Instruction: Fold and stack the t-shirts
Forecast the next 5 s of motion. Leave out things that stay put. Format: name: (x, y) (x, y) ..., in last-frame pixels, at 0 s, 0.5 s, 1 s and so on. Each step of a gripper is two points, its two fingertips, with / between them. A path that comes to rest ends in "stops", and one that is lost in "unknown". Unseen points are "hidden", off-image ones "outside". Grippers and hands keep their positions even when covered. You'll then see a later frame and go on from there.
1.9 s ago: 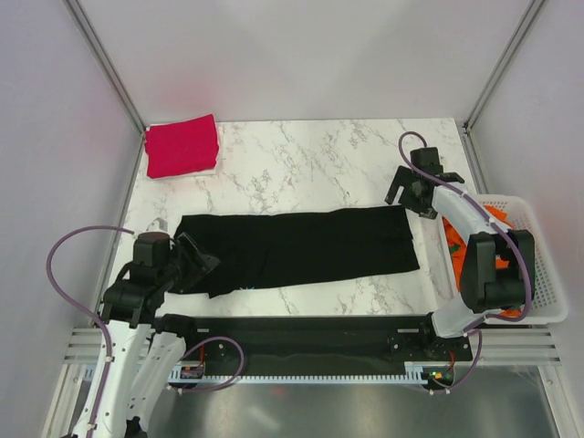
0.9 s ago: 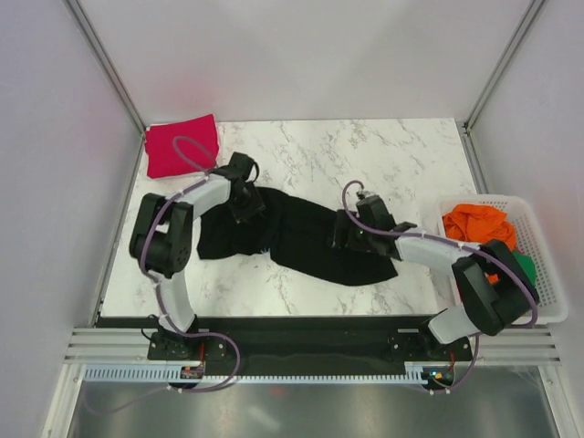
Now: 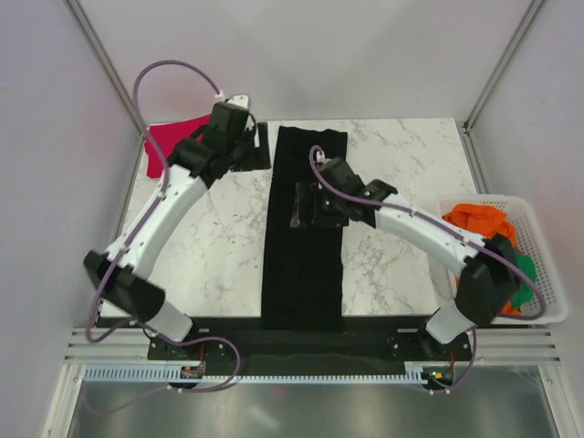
black t-shirt: (304, 229) (304, 229) (304, 222) (304, 214) (305, 207) (305, 207) (305, 207) (305, 215) (305, 205) (304, 186) (304, 182)
robot's left gripper: (241, 162)/(269, 160) (215, 228)/(241, 230) (218, 231)/(243, 234) (236, 249)/(261, 246) (257, 298)/(275, 290) (263, 303)/(280, 294) (273, 295)/(277, 293) (270, 302)/(270, 302) (268, 271)/(268, 271) (263, 206)/(263, 206) (269, 181)/(269, 181)
robot's right gripper: (292, 224)/(320, 224) (293, 194)/(318, 195) (290, 166)/(313, 168) (309, 175)/(337, 176) (346, 289)/(371, 292) (341, 294)/(358, 297) (338, 293)/(339, 293) (344, 309)/(344, 309) (341, 270)/(341, 270) (344, 209)/(344, 209) (342, 187)/(342, 187)

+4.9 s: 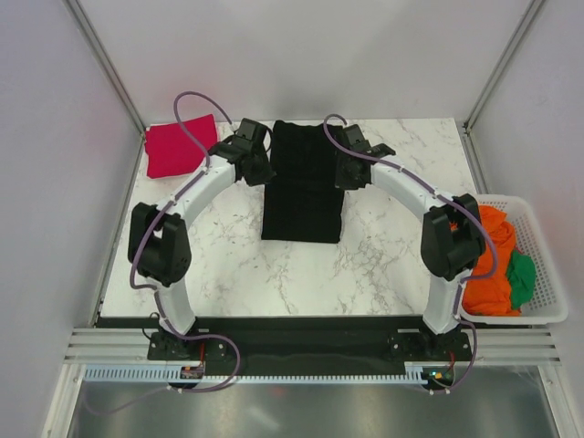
black t-shirt: (304, 182) (304, 182) (304, 182) (304, 182) (304, 182) (305, 186) (309, 213) (311, 224) (308, 225) (306, 219) (306, 212)
robot's left gripper: (269, 181)/(269, 181) (262, 168)/(280, 161) (244, 193)/(263, 186) (250, 237)/(266, 230) (258, 238)/(272, 232) (265, 235)/(265, 235) (281, 261)/(281, 261) (281, 264)/(281, 264) (265, 214)/(265, 214) (264, 183)/(264, 183) (251, 180)/(269, 174)
robot's right gripper: (343, 187)/(343, 187) (326, 164)/(351, 168) (335, 206)/(359, 212) (328, 235)/(342, 241) (330, 237)/(332, 238) (333, 239)/(333, 239) (358, 251)/(358, 251) (370, 259)/(370, 259) (354, 204)/(354, 204) (343, 184)/(343, 184) (337, 178)/(358, 184)

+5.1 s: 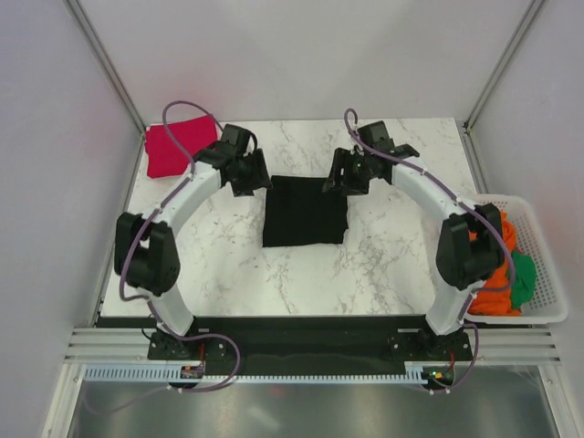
black t-shirt: (306, 211) (313, 213) (318, 219) (319, 222) (319, 222) (320, 222) (315, 220) (275, 192) (226, 158) (203, 137) (197, 134)
robot's left gripper: (254, 193)/(272, 187) (279, 237)/(291, 231) (284, 246)/(295, 242) (258, 218)/(285, 210) (266, 207)/(288, 200) (278, 197)/(292, 192) (290, 199)/(290, 199) (250, 166)/(250, 166) (210, 127)/(210, 127) (193, 104)/(193, 104) (184, 97)/(184, 97)
robot's right gripper: (325, 189)/(343, 194) (334, 235)/(338, 237) (336, 233)/(348, 239) (348, 238)/(363, 242) (350, 258)/(366, 262) (351, 258)/(366, 262) (348, 254)/(373, 259) (351, 261)/(374, 265) stops

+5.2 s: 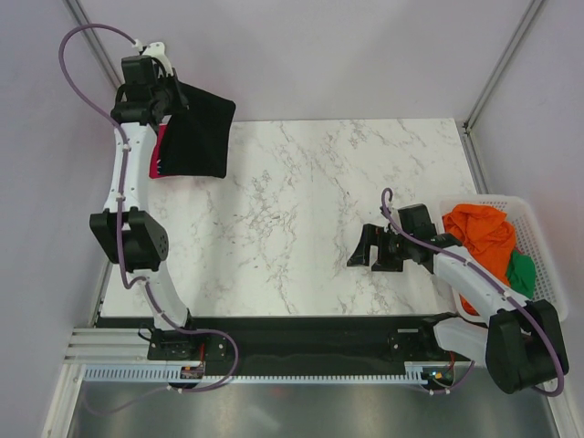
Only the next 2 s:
black t-shirt: (194, 132) (191, 136) (186, 141) stops
robot's left gripper: (185, 100)/(185, 100) (176, 97)/(176, 97) (161, 105)/(162, 105) (138, 108)/(162, 96) (203, 129)/(230, 123)
robot's right gripper: (348, 263)/(370, 268) (347, 266)/(369, 271) (346, 272)/(369, 278) (341, 274)/(363, 279) (341, 270)/(364, 271)

